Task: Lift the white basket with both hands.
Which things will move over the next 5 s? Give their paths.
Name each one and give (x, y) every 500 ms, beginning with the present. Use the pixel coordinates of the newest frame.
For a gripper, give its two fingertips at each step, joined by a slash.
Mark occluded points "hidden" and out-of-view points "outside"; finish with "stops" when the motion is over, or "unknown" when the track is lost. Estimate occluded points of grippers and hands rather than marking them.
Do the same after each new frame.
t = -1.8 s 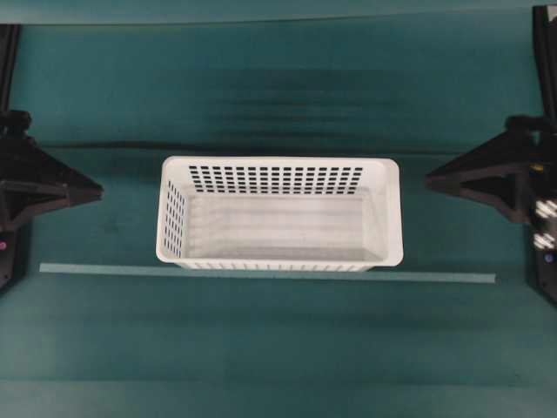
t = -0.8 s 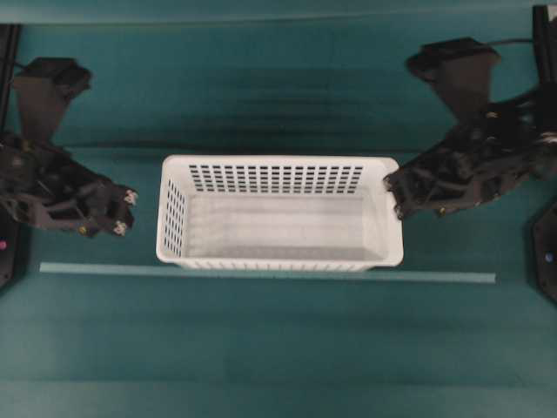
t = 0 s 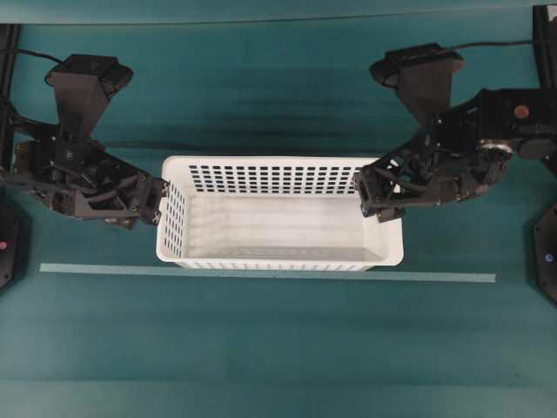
white plastic basket: (279, 213) (279, 213) (279, 213) (278, 213) (276, 213) (275, 213) (280, 210) (283, 199) (287, 177) (294, 154) (300, 131)
robot's left gripper: (140, 206)/(166, 211) (152, 200)/(206, 209) (146, 209)/(200, 217) (153, 213)/(205, 221) (179, 215)/(202, 217) (186, 216)/(194, 217) (187, 215)/(191, 215) (177, 205)/(182, 205) (158, 184)/(163, 185) (151, 160)/(156, 161) (156, 145)/(162, 147)
robot's right gripper: (366, 208)/(422, 191) (353, 207)/(410, 196) (340, 214)/(395, 205) (340, 220)/(395, 215) (361, 221)/(382, 221) (365, 221)/(378, 221) (375, 219)/(389, 219) (384, 206)/(401, 207) (400, 181)/(419, 181) (420, 154)/(441, 154) (441, 143)/(462, 143)

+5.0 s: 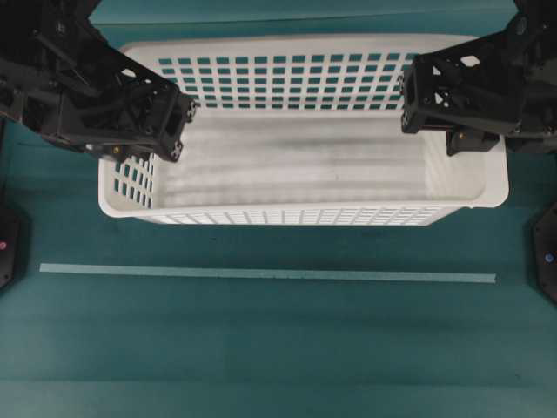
white plastic basket: (300, 131) (298, 133) (289, 163) (279, 185) (277, 198) (278, 208) (278, 215) (280, 215) stops
robot's left gripper: (156, 145)/(162, 146) (152, 149)/(158, 150) (168, 177)/(173, 178) (174, 195)/(178, 196) (179, 207)/(184, 208) (184, 214)/(189, 215) (188, 219)/(190, 220) (192, 218)/(195, 219) (176, 214)/(225, 223) (186, 213)/(231, 222) (178, 207)/(222, 218)
robot's right gripper: (441, 144)/(462, 143) (440, 149)/(461, 148) (407, 180)/(425, 179) (382, 198)/(398, 197) (372, 212)/(387, 211) (371, 223)/(385, 223) (370, 230)/(384, 229) (370, 226)/(384, 226) (361, 223)/(378, 223) (344, 223)/(399, 220) (355, 206)/(410, 205)

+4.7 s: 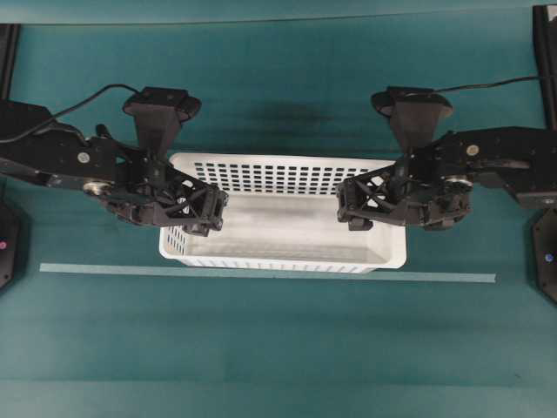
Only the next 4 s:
robot's left gripper: (183, 213)/(228, 222) (173, 203)/(217, 213) (141, 182)/(177, 192) (106, 140)/(110, 170) (63, 117)/(54, 174) (46, 126)/(26, 199) stops
robot's right gripper: (345, 219)/(400, 217) (368, 203)/(424, 200) (367, 174)/(413, 169) (356, 172)/(374, 135) (409, 202)/(406, 124) (491, 215)/(475, 126) (509, 218)/(490, 128) (516, 217)/(496, 125) (520, 217)/(499, 127)

